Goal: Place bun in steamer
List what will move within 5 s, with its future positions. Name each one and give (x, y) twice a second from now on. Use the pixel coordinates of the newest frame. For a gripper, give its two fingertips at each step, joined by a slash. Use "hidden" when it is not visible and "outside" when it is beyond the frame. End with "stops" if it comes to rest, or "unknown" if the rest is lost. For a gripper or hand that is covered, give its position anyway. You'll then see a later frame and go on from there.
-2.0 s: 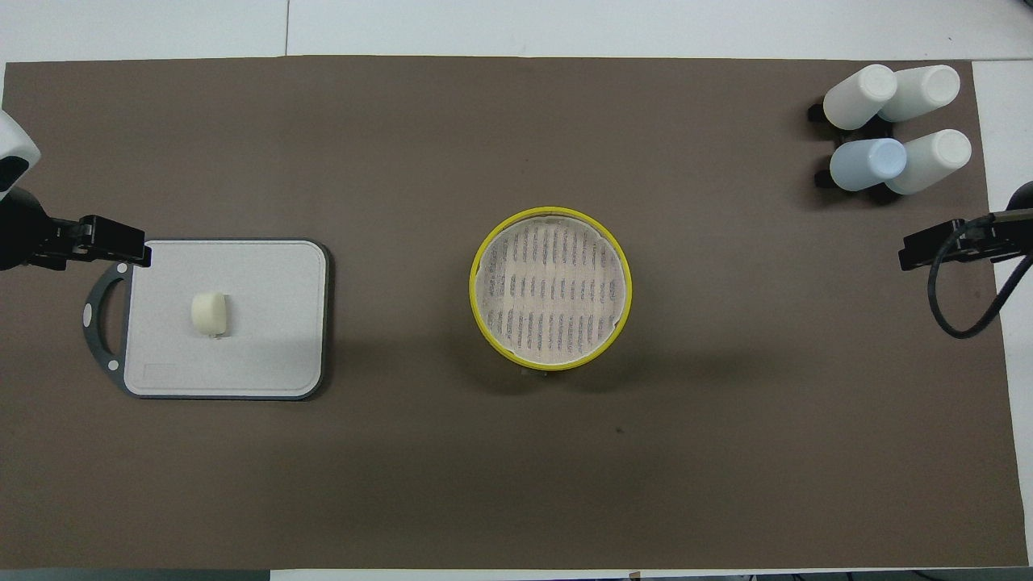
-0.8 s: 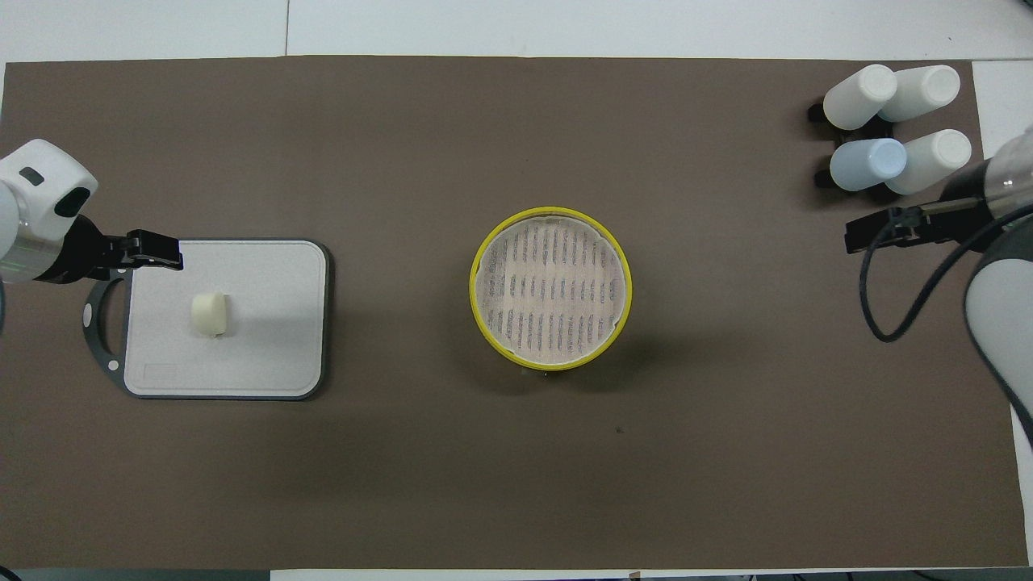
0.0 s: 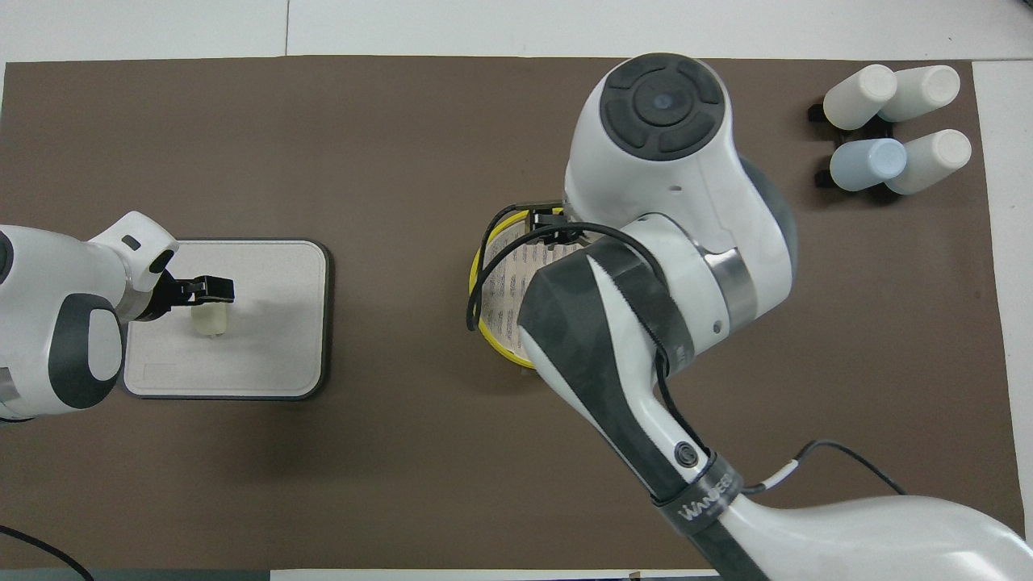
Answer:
small white bun: (210, 313) (210, 313) (210, 316) (214, 307) (224, 292) (231, 285) (235, 277) (299, 266) (469, 277) hidden hidden
yellow-rimmed steamer lid: (550, 289) (550, 289) (550, 289) (550, 289) (550, 289) (550, 297) (549, 311) hidden (763, 200) (783, 195) (793, 192)
robot's left gripper: (225, 293)/(167, 301) (232, 304)/(176, 312) (221, 308)/(198, 311) (200, 289)/(177, 293) (228, 274)/(202, 279) (245, 270)/(219, 276) (247, 268)/(221, 275) (294, 240)/(267, 250) (477, 261)/(452, 272) (549, 276)/(526, 284) (549, 278)/(527, 287)
robot's right gripper: (630, 240)/(558, 241) (528, 268)/(462, 262) (512, 272)/(448, 265) (516, 284)/(454, 278) (507, 294)/(446, 290) (491, 302)/(461, 299) (480, 290)/(473, 289) (616, 213)/(609, 213) (690, 199)/(683, 200) (722, 192)/(715, 192) (721, 195)/(714, 196)

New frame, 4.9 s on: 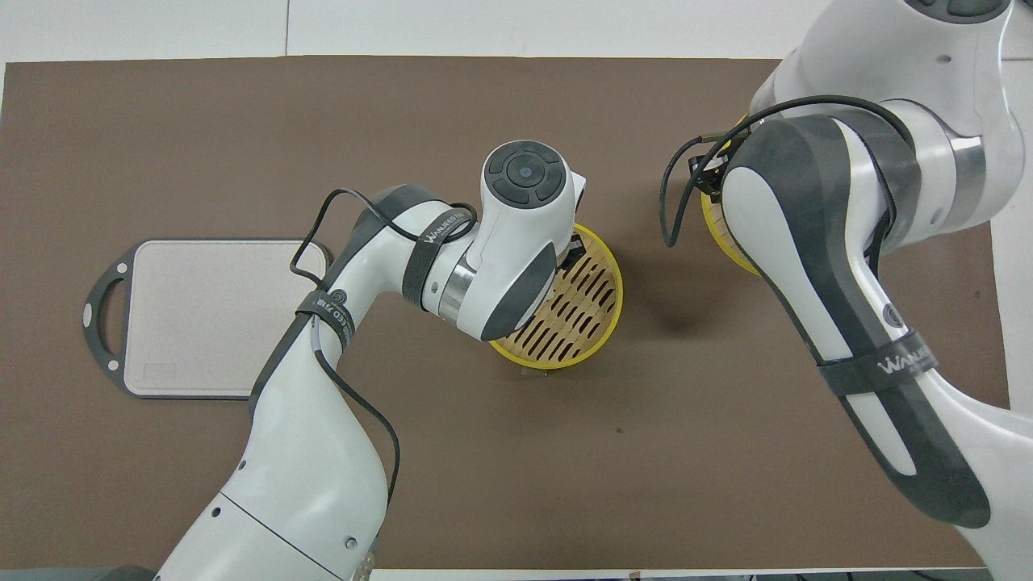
yellow-rimmed steamer lid: (793, 192) (793, 192) (784, 199) (688, 243) (571, 277) (547, 284) (547, 284) (549, 287) (557, 297) (550, 289) (550, 289)
robot's left gripper: (546, 273)/(524, 282) (562, 292)/(532, 302) (543, 252)/(486, 277) (368, 188)/(308, 228) (193, 220)/(116, 240) (110, 280)/(28, 292) (153, 302)/(74, 309) (132, 281)/(52, 289) stops
robot's right gripper: (721, 195)/(714, 196) (722, 195)/(715, 196) (720, 195)/(713, 195) (602, 230)/(595, 229) (482, 266)/(475, 265) (476, 268)/(470, 267) (475, 270)/(469, 269) (474, 274)/(468, 273) (482, 282)/(476, 281) (477, 273)/(471, 272) (477, 274)/(471, 273)

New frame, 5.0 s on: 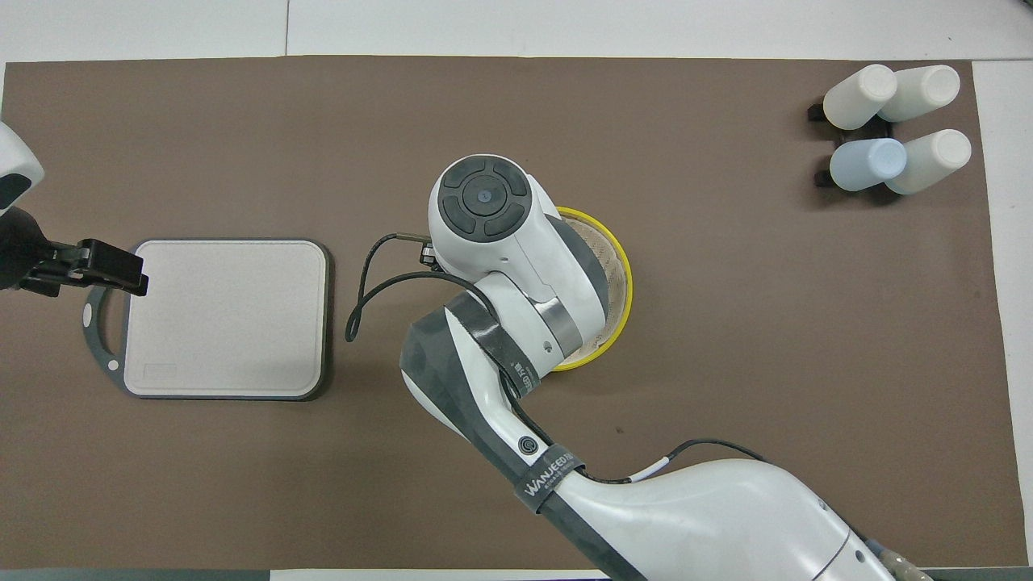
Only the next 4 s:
robot's right gripper: (478, 275)/(471, 273) (477, 276)/(471, 274) (488, 275)/(463, 270) (672, 210)/(597, 213) (890, 191)/(816, 199) (919, 222)/(846, 226) (951, 227)/(875, 231) (954, 246)/(877, 250) (959, 250)/(881, 254)

